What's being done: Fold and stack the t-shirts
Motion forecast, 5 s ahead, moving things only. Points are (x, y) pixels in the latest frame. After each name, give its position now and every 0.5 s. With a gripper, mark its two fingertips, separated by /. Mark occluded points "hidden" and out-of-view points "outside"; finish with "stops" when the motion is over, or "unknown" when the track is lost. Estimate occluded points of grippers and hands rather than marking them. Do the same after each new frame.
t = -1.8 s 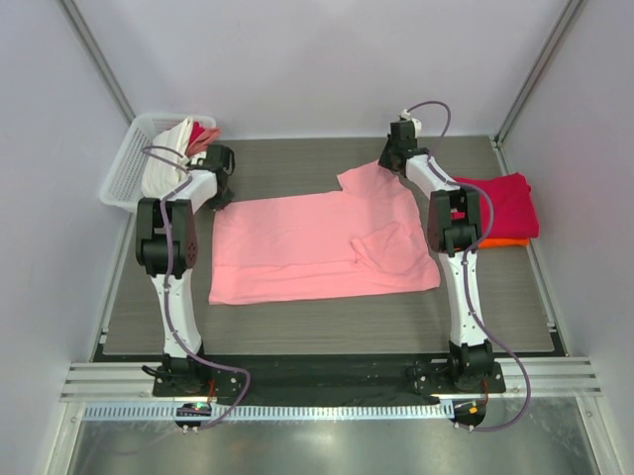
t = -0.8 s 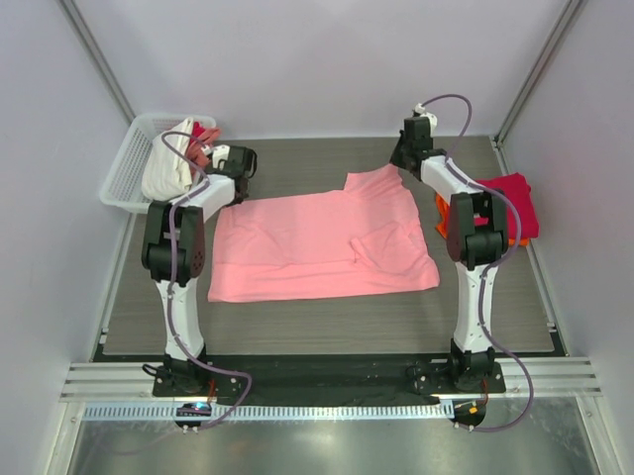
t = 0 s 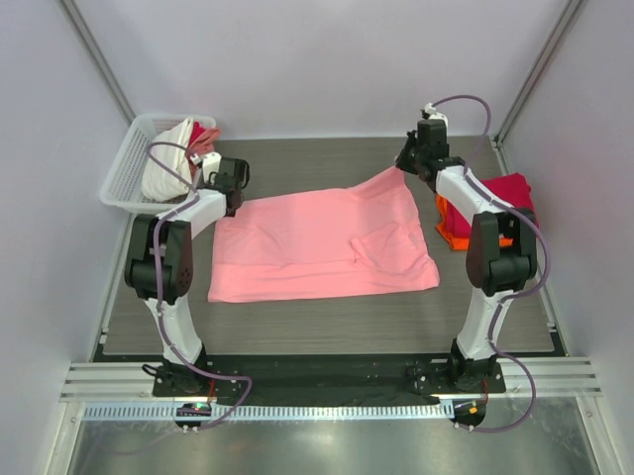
pink t-shirt: (327, 242) (326, 243) (326, 244) (326, 252) (326, 258) stops
robot's left gripper: (219, 207)/(219, 207) (217, 206)/(217, 206) (220, 210)/(220, 210) (217, 217)/(217, 217) (216, 225)/(216, 225) (218, 245)/(222, 243) (199, 263)/(225, 241) (223, 244)/(248, 224) (214, 263)/(238, 244) (209, 259)/(235, 241) (215, 248)/(244, 231)
robot's right gripper: (398, 159)/(398, 159) (403, 170)/(403, 170) (407, 175)/(407, 175) (412, 193)/(412, 193) (415, 216)/(415, 216) (420, 247)/(425, 250) (403, 239)/(415, 244) (376, 232)/(384, 235) (371, 227)/(383, 231) (373, 233)/(375, 233) (374, 238)/(374, 238)

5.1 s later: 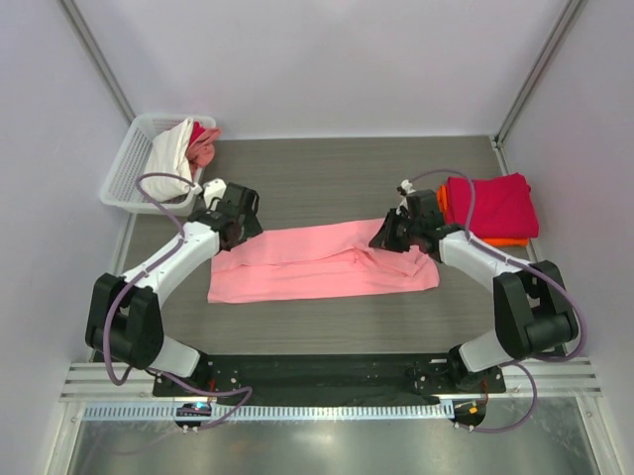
pink t-shirt: (326, 260) (326, 260) (326, 260) (326, 260) (326, 260) (326, 260) (314, 245) (314, 231) stops
robot's left gripper: (220, 246)/(250, 231) (246, 239)/(278, 228) (270, 238)/(302, 230) (269, 238)/(301, 229) (255, 235)/(288, 225) (233, 245)/(264, 234) (212, 261)/(243, 247) (242, 273)/(275, 269) (276, 288)/(297, 295) (292, 304)/(294, 304) (344, 320)/(344, 320)
robot's right gripper: (371, 244)/(371, 245) (366, 269)/(375, 273) (387, 255)/(391, 257) (396, 276)/(401, 278) (402, 272)/(406, 274) (405, 283)/(415, 288) (398, 244)/(410, 251) (374, 194)/(398, 207) (380, 215)/(403, 228) (381, 213)/(403, 226) (390, 211)/(411, 227)

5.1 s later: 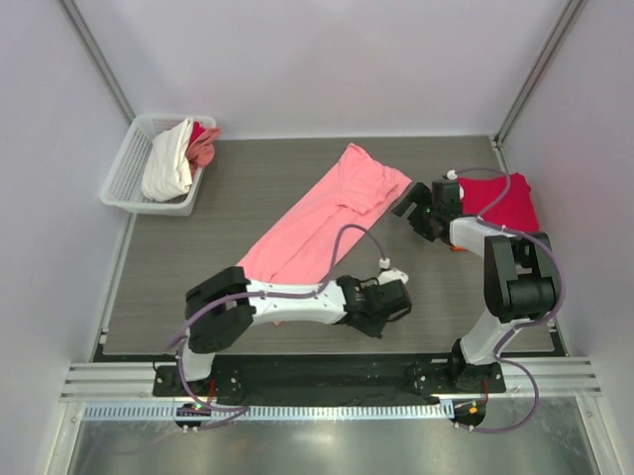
pink t-shirt: (318, 229) (318, 229) (318, 229) (318, 229) (322, 235) (339, 242) stops
robot's left gripper: (375, 329)/(375, 329) (322, 307)/(340, 315) (293, 304)/(303, 309) (292, 304)/(292, 304) (334, 311)/(334, 311) (377, 299)/(404, 310) (300, 293)/(332, 296) (288, 325)/(307, 323) (299, 329)/(309, 328) (308, 328)/(314, 327) (309, 328)/(309, 328)
robot's right gripper: (393, 211)/(413, 227) (384, 194)/(400, 211) (377, 185)/(391, 202) (373, 177)/(386, 193) (361, 167)/(372, 179) (343, 153)/(359, 166) (377, 203)/(396, 216) (381, 307)/(396, 312) (379, 322)/(388, 325) (383, 327)/(384, 327) (386, 329)/(386, 329)

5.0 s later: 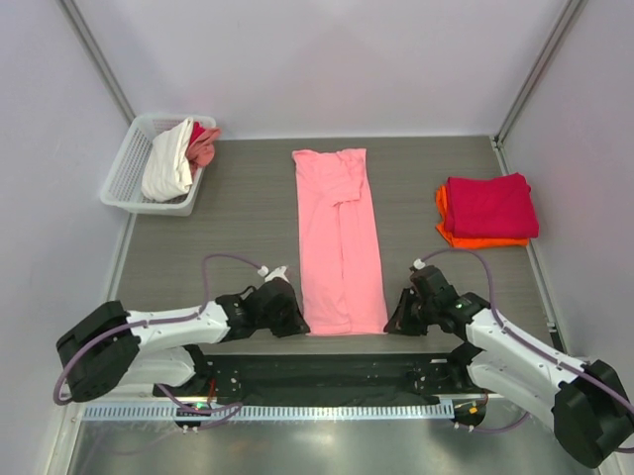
pink t-shirt: (340, 244) (337, 226) (336, 212) (336, 207) (335, 206) (335, 206) (335, 206) (335, 207) (336, 222) (338, 244) (337, 238)
robot's left gripper: (310, 328)/(310, 328) (300, 301)/(300, 301) (301, 232)/(301, 232) (304, 203)/(304, 203) (285, 228)/(304, 214) (290, 257)/(304, 248) (298, 254)/(307, 249) (306, 256)/(306, 256) (303, 275)/(303, 275) (309, 289)/(309, 289) (301, 254)/(301, 254)
robot's right gripper: (386, 329)/(386, 329) (381, 292)/(381, 292) (375, 217)/(375, 217) (374, 196)/(374, 196) (368, 212)/(388, 220) (372, 249)/(383, 254) (373, 251)/(375, 252) (373, 251)/(373, 251) (378, 262)/(378, 262) (391, 270)/(391, 270) (390, 234)/(390, 234)

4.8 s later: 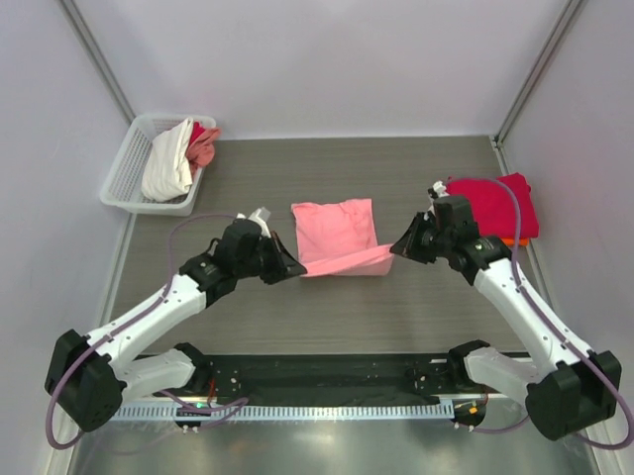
pink t-shirt: (338, 240) (336, 233) (335, 224) (336, 224) (336, 225) (336, 226) (336, 226) (342, 224) (380, 217) (460, 208) (481, 206)
robot's left gripper: (305, 268)/(305, 268) (298, 228)/(298, 228) (292, 204)/(305, 191) (280, 216)/(301, 199) (294, 215)/(311, 203) (306, 207)/(307, 206) (306, 207)/(309, 205) (307, 207)/(308, 205) (323, 213)/(324, 212) (432, 189)/(434, 188) (456, 196)/(457, 195)
robot's right gripper: (394, 249)/(394, 249) (381, 209)/(381, 209) (363, 179)/(380, 188) (363, 198)/(382, 208) (358, 202)/(372, 208) (359, 207)/(359, 207) (357, 205)/(375, 213) (359, 210)/(367, 213) (383, 203)/(383, 203) (508, 194)/(508, 194) (523, 201)/(523, 201)

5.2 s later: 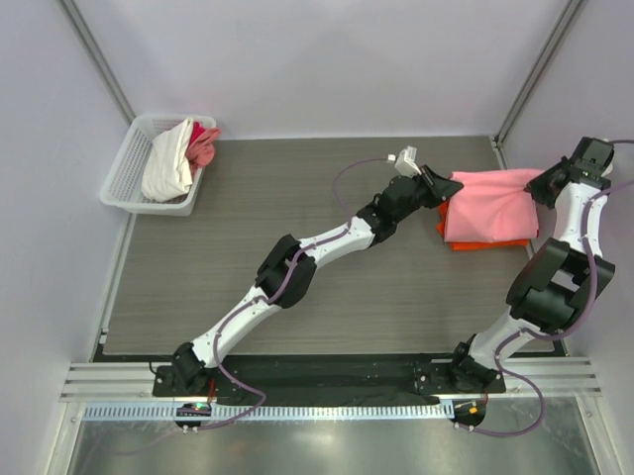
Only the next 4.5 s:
pink t-shirt: (491, 206) (487, 196) (478, 197) (478, 197) (478, 197) (477, 197) (477, 197) (477, 197) (479, 197) (484, 199)
robot's left gripper: (461, 183)/(462, 182) (440, 183)/(455, 171) (399, 165)/(418, 151) (421, 185)/(435, 174) (435, 206)/(450, 194) (433, 212)/(448, 199) (438, 216)/(450, 204) (447, 212)/(447, 211) (450, 210)/(450, 210) (459, 214)/(459, 214)
robot's right gripper: (529, 190)/(529, 190) (513, 166)/(531, 188) (516, 171)/(537, 194) (513, 203)/(525, 220) (508, 207)/(517, 221) (515, 212)/(515, 212) (515, 212)/(515, 212) (515, 211)/(515, 211) (519, 208)/(519, 208) (531, 208)/(531, 208)

